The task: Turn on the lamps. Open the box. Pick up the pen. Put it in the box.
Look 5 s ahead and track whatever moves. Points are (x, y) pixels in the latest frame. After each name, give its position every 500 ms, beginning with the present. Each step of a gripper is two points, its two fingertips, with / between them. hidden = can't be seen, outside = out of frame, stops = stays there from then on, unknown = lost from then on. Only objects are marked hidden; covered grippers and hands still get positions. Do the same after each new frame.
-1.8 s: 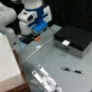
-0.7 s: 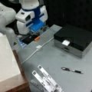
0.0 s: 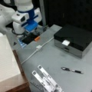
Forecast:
gripper: (27, 36)/(35, 30) (29, 33)/(37, 28) (30, 34)/(38, 29) (29, 36)/(37, 31) (28, 37)/(36, 32) (28, 39)/(35, 33) (28, 40)/(35, 34) (32, 39)/(34, 37) (34, 40)/(34, 40) (35, 43)/(35, 43) (36, 45)/(36, 45)

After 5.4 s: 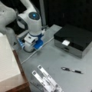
gripper: (36, 47)/(36, 47) (38, 48)/(38, 48) (40, 49)/(40, 49) (39, 48)/(39, 48) (37, 45)/(37, 45) (38, 43)/(38, 43) (36, 38)/(36, 38) (35, 36)/(36, 36) (33, 38)/(38, 34) (33, 38)/(40, 32) (34, 36)/(41, 30)

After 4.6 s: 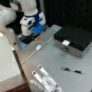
gripper: (33, 37)/(40, 32) (34, 36)/(41, 30) (40, 34)/(47, 27) (47, 35)/(54, 28) (51, 40)/(60, 32) (57, 46)/(64, 37) (62, 52)/(69, 42) (63, 53)/(69, 43) (63, 52)/(69, 41) (62, 51)/(68, 41) (61, 49)/(66, 39)

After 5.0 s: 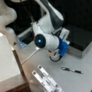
black hinged box lid with white tab: (75, 35) (75, 35) (75, 35) (75, 35) (75, 35) (75, 35) (75, 35) (75, 35) (75, 35) (75, 34) (75, 33)
gripper: (61, 49)/(66, 39) (62, 46)/(67, 36) (63, 45)/(67, 35) (63, 45)/(67, 35) (62, 46)/(67, 36) (62, 47)/(67, 37) (62, 47)/(67, 37) (64, 44)/(66, 41) (65, 42)/(66, 41) (65, 41)/(66, 40) (65, 36)/(65, 35)

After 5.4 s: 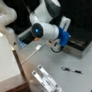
black hinged box lid with white tab: (76, 32) (77, 28) (78, 25) (79, 24) (80, 22) (81, 21) (81, 20) (82, 20) (82, 19) (82, 19) (83, 19)
gripper: (66, 35)/(66, 34) (68, 27)/(69, 26) (70, 20)/(71, 19) (72, 15)/(72, 15) (74, 12)/(74, 11) (77, 10)/(77, 9) (78, 9)/(78, 8) (78, 14)/(80, 5) (78, 15)/(81, 3) (79, 13)/(81, 2) (78, 11)/outside

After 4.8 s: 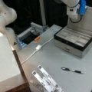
gripper: (78, 12)/(81, 1) (77, 9)/outside (74, 8)/outside (69, 15)/(74, 3) (62, 27)/(67, 16) (60, 34)/(65, 24) (62, 46)/(67, 36) (64, 53)/(69, 43) (63, 58)/(66, 48) (64, 62)/(64, 52) (67, 66)/(65, 56)

